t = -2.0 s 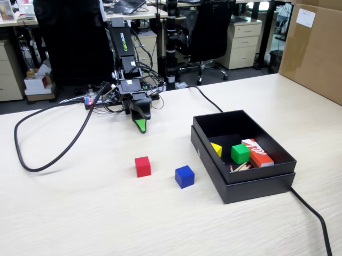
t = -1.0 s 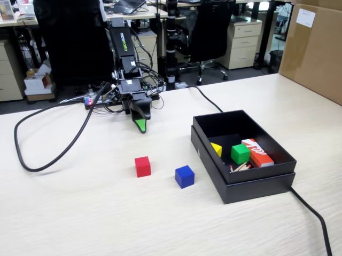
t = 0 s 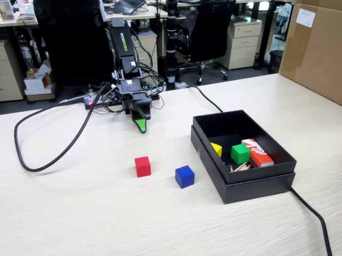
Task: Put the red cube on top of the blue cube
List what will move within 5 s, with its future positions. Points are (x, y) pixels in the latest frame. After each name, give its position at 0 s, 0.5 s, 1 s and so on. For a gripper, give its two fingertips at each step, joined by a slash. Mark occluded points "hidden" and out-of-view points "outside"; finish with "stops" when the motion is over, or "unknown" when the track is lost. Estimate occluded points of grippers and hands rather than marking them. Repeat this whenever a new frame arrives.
red cube: (143, 167) (143, 167) (143, 167) (143, 167) (143, 167) (143, 167) (143, 167) (143, 167) (143, 167) (143, 167) (147, 160)
black robot gripper: (143, 132)/(148, 118) (143, 132)/(148, 118) (143, 131)/(147, 118) (144, 126)/(147, 115) (144, 120)/(147, 113) (143, 128)/(145, 124) (142, 143)/(143, 145) (140, 159)/(140, 165) (140, 163)/(141, 171) (141, 166)/(142, 174) (147, 160)/(148, 168)

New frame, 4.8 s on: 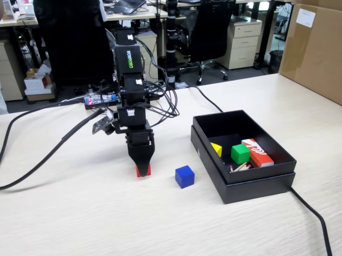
red cube: (143, 167) (154, 149) (170, 135) (182, 152) (184, 159) (186, 161) (185, 162) (187, 166) stops
black robot gripper: (142, 167)/(143, 175) (153, 150)/(155, 158) (169, 138)/(172, 145) (181, 154)/(184, 162) (183, 161)/(186, 169) (185, 163)/(189, 171) (184, 164)/(188, 172) (182, 163)/(189, 168) (175, 150)/(183, 151) (158, 125)/(163, 121) (143, 122)/(145, 118)

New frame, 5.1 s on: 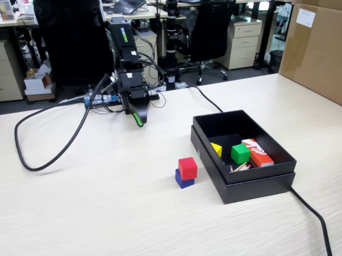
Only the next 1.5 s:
black robot gripper: (141, 126)/(144, 123) (140, 133)/(144, 119) stops

